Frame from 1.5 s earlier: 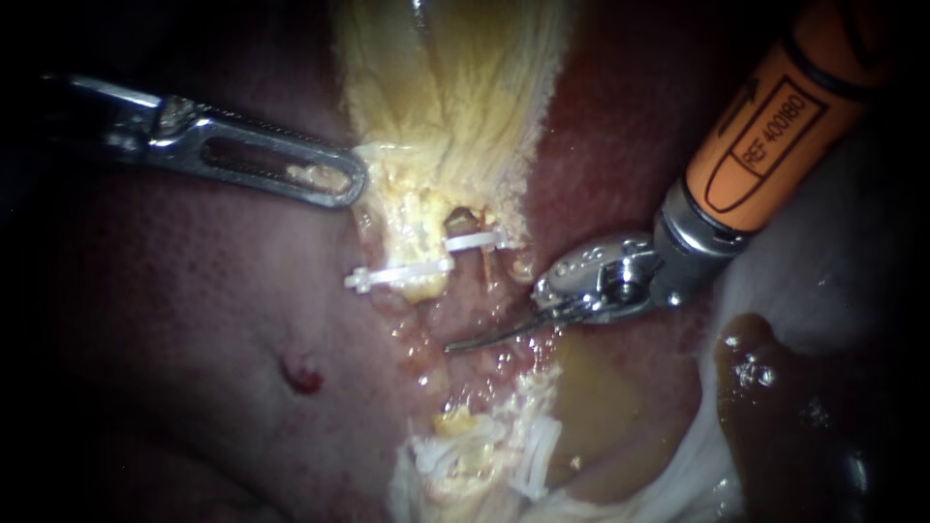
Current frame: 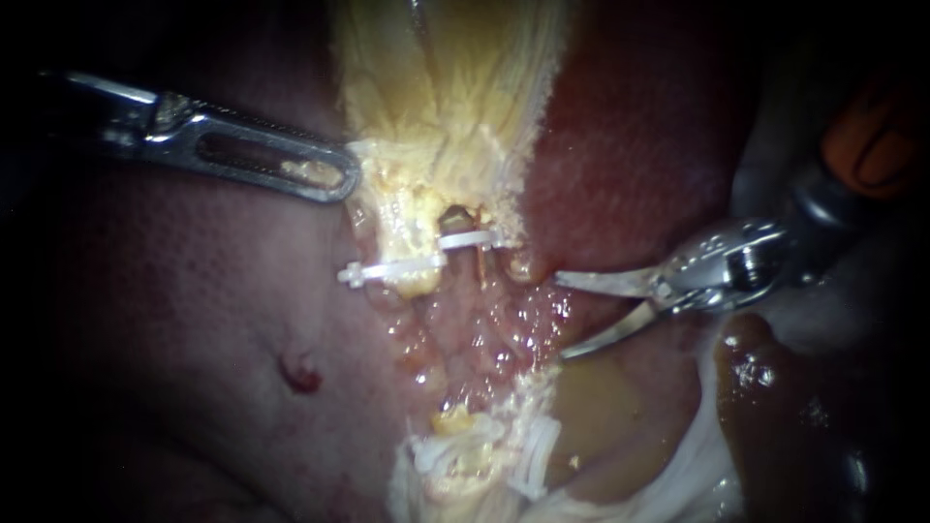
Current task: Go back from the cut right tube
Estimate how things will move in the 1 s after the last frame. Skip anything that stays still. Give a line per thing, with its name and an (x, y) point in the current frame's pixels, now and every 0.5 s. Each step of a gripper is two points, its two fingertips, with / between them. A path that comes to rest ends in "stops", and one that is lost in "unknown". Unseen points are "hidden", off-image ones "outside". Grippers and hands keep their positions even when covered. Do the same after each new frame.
yellow gallbladder with clipped tubes: (443, 118) (450, 120) (461, 130)
left gripper: (357, 174)/(353, 182) (371, 178)/(366, 185) (419, 202)/(414, 210)
right gripper: (557, 276)/(561, 356) (576, 265)/(580, 345) (584, 264)/(590, 343)

